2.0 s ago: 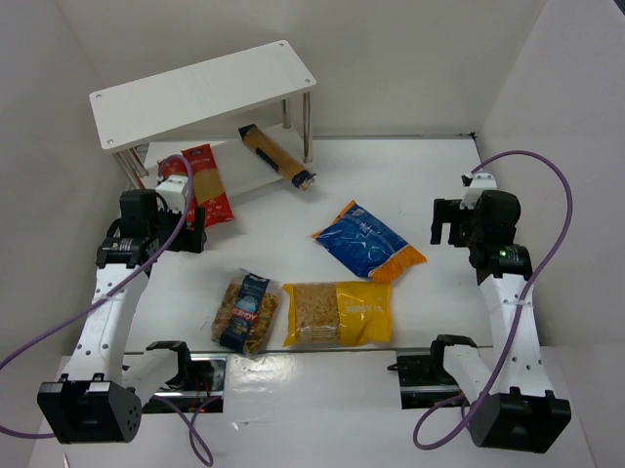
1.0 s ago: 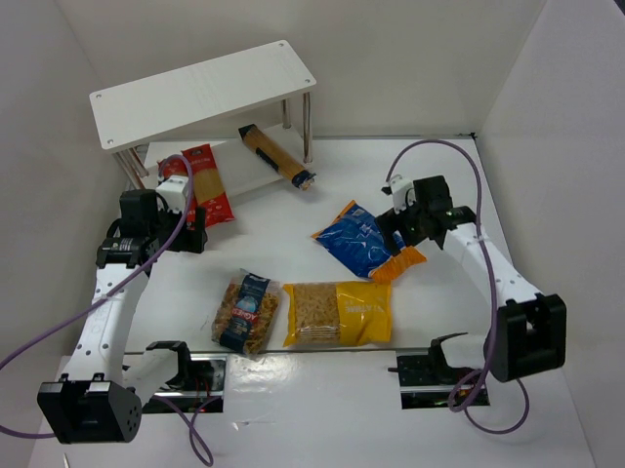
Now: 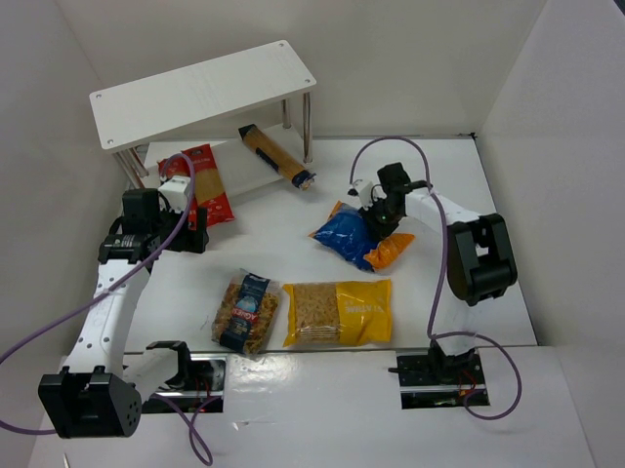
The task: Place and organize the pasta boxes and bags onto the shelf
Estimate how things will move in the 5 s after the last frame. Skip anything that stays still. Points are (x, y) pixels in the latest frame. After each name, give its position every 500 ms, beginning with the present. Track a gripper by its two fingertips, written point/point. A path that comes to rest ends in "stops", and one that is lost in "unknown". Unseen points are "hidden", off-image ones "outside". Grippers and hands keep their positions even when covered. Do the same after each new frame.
blue and orange pasta bag: (360, 238) (334, 247) (321, 245) (306, 233) (303, 231) (299, 232) (301, 234) (302, 232) (302, 229) (305, 232) (302, 249)
robot's left gripper: (174, 232)/(207, 238) (178, 232)/(211, 239) (207, 231)/(233, 249) (244, 235)/(260, 263) (252, 229)/(267, 259) (263, 224)/(275, 258) (269, 228)/(278, 262) (263, 230)/(271, 263) (271, 218)/(282, 252) (279, 229)/(283, 241) (274, 230)/(278, 240)
robot's right gripper: (373, 239)/(374, 238) (346, 242)/(348, 239) (337, 241)/(337, 237) (323, 227)/(323, 224) (318, 224)/(317, 221) (307, 224)/(307, 221) (301, 226)/(301, 224) (297, 220)/(297, 218) (296, 217)/(295, 216) (298, 220)/(297, 218) (340, 196)/(343, 181)

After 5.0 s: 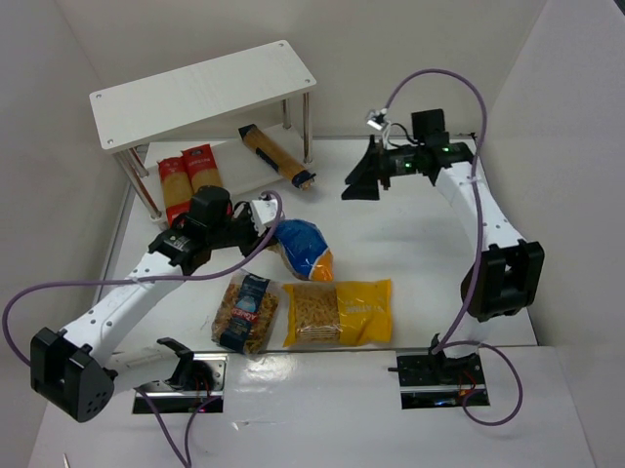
blue and orange pasta bag: (302, 249) (294, 245) (279, 214) (252, 175) (230, 147) (205, 125) (178, 118) (180, 172) (204, 254) (209, 271) (209, 272)
red spaghetti pack: (207, 185) (207, 185) (207, 185) (207, 185) (207, 185) (207, 185) (207, 185) (212, 192) (222, 207) stops
robot's left gripper: (274, 230)/(278, 240) (269, 229)/(273, 238) (248, 202)/(255, 209) (217, 165)/(226, 171) (186, 140)/(196, 144) (155, 110)/(167, 111) (138, 99)/(150, 98) (85, 24)/(85, 24) (153, 155)/(192, 175) (186, 253)/(198, 284) (194, 254)/(204, 285)
robot's right gripper: (340, 196)/(343, 181) (336, 212)/(346, 190) (344, 227)/(358, 202) (355, 239)/(372, 213) (371, 247)/(391, 223) (379, 242)/(401, 219) (382, 243)/(403, 222) (387, 244)/(408, 225) (386, 246)/(406, 226) stops

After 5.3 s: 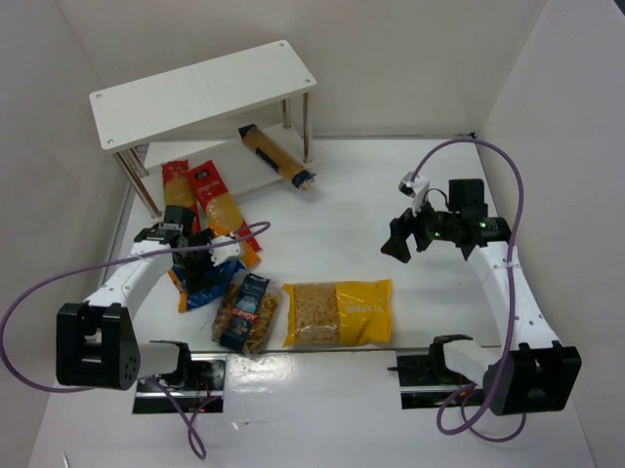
blue and orange pasta bag: (209, 272) (210, 239) (220, 224) (190, 166) (162, 127) (143, 103) (138, 95) (137, 97) stops
robot's left gripper: (200, 260)/(209, 289) (209, 251)/(213, 258) (214, 220)/(219, 227) (190, 158)/(198, 164) (148, 117)/(157, 119) (123, 90)/(132, 90) (120, 85)/(128, 84) (124, 91)/(132, 89) (123, 108)/(150, 102) (104, 106)/(145, 102) (105, 73)/(148, 77)

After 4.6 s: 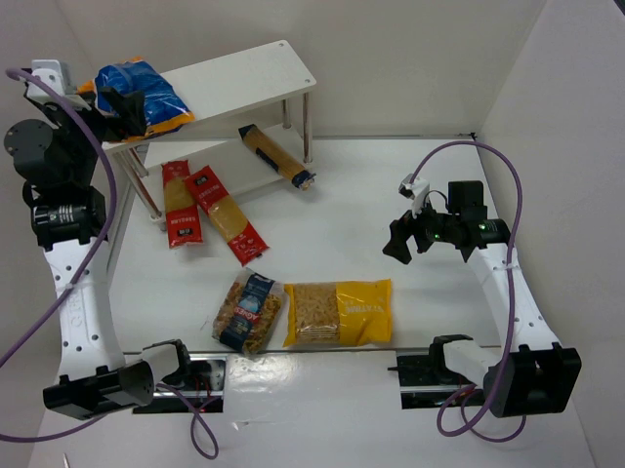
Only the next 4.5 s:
robot's left gripper: (96, 91)/(141, 91) (112, 78)/(152, 80) (117, 79)/(156, 82) (127, 100)/(164, 103) (96, 80)/(147, 95) (189, 221)/(215, 243) (192, 235)/(219, 252) stops
robot's right gripper: (383, 250)/(404, 228) (384, 250)/(404, 227) (383, 250)/(404, 228) (383, 250)/(403, 228) (384, 249)/(405, 227) (384, 245)/(407, 223) (388, 243)/(416, 232) (392, 241)/(422, 233) stops

